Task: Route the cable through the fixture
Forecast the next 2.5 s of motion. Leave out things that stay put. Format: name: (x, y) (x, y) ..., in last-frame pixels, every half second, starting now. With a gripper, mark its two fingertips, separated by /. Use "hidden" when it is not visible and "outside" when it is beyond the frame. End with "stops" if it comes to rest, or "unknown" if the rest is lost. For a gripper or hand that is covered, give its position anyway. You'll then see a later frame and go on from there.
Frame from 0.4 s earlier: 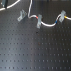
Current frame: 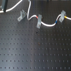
robot gripper: (29, 1)/(31, 1) (26, 4)/(27, 4) (23, 6)/(24, 5) (22, 6)/(23, 5) (21, 5)/(22, 5) (20, 5)/(21, 5)

